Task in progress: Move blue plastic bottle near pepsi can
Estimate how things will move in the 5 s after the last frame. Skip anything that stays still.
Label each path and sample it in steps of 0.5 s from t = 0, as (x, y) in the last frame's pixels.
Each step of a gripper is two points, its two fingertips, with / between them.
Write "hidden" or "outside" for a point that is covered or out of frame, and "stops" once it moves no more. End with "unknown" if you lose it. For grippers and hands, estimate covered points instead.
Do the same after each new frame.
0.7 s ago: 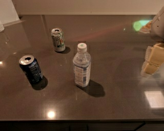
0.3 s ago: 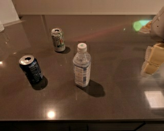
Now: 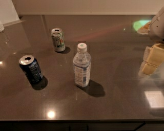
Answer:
clear plastic bottle with blue label: (82, 67) (82, 67) (82, 67) (82, 67) (82, 67) (80, 64) (79, 61) (69, 61) (60, 60) (53, 61) (51, 62)
robot gripper: (141, 76)/(137, 32) (127, 80)/(124, 35) (109, 83)/(108, 38) (92, 85)/(93, 41) (79, 84)/(83, 46) (75, 74)/(79, 48) (70, 64)/(75, 49) (60, 64)/(65, 49) (50, 64)/(56, 48) (43, 64)/(48, 49) (41, 65)/(46, 50)

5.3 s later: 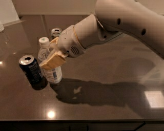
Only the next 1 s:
clear plastic bottle with blue label: (50, 62) (50, 63) (49, 66)
robot gripper: (40, 66)/(45, 50) (40, 69)/(45, 48) (40, 81)/(47, 40)

